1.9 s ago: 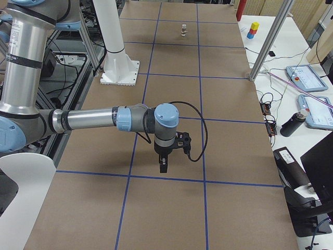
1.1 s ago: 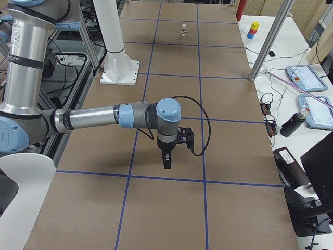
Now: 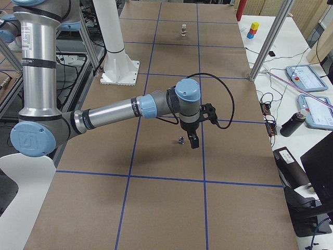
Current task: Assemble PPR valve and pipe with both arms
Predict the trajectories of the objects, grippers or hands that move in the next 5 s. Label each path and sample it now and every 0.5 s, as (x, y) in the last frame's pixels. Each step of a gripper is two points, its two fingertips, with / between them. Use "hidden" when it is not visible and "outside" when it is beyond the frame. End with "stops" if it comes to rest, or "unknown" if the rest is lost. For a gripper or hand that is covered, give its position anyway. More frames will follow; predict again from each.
white PPR valve: (184, 30) (184, 30) (184, 30) (184, 30) (184, 30) (184, 30) (184, 30) (184, 30) (183, 34) (183, 42) (183, 50)
robot's left gripper: outside (187, 5)/(183, 7) (184, 17)/(180, 21) (186, 23)/(182, 27) (186, 26)/(182, 30) (184, 28)/(180, 32) (183, 30)/(181, 32) (183, 30)/(181, 33) (184, 30)/(182, 31) (186, 34)/(185, 36) (184, 46)/(184, 48)

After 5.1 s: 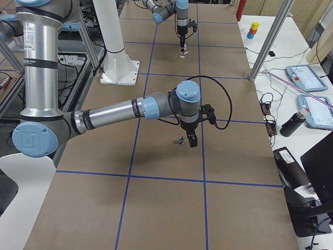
white PPR valve: (183, 52) (184, 63) (183, 67) (181, 70) stops
robot's left gripper: (183, 49)/(183, 52) (183, 61)/(184, 64) (182, 67)/(182, 70) (181, 68)/(181, 72) (180, 69)/(181, 72) (180, 67)/(181, 72) (180, 62)/(179, 68) (178, 37)/(175, 43) (186, 8)/(181, 13) outside outside
robot's right gripper: (187, 130)/(193, 146) (187, 131)/(192, 146) (187, 131)/(192, 146) (187, 131)/(192, 146) (187, 131)/(192, 146) (187, 131)/(192, 146) (187, 130)/(192, 146) (187, 124)/(192, 139) (185, 113)/(188, 128) (182, 118)/(184, 131) (184, 131)/(186, 145)

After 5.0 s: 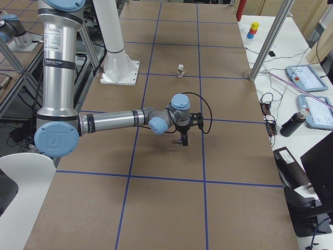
small metal pipe fitting: (181, 140) (181, 140) (181, 140) (181, 139) (181, 136) (182, 133) (184, 110) (185, 80) (185, 64) (183, 61) (182, 59)
robot's right gripper: (184, 131)/(186, 144) (180, 135)/(182, 147) (182, 138)/(183, 145) (183, 137)/(185, 144) (183, 139)/(184, 144) (184, 133)/(185, 137) (189, 111)/(190, 115) (191, 77)/(191, 80) (188, 59)/(187, 61) (186, 57)/(185, 59) (184, 59)/(183, 61)

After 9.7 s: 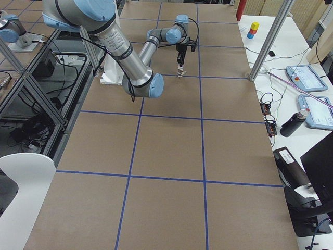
robot's right gripper: (182, 65)/(181, 67) (182, 65)/(181, 67) (183, 63)/(181, 67) (185, 56)/(182, 64) (191, 65)/(189, 73) (200, 86)/(202, 96) (197, 114)/(202, 126) (185, 139)/(189, 154) (167, 158)/(167, 176) (163, 164)/(163, 182) (164, 163)/(164, 182)

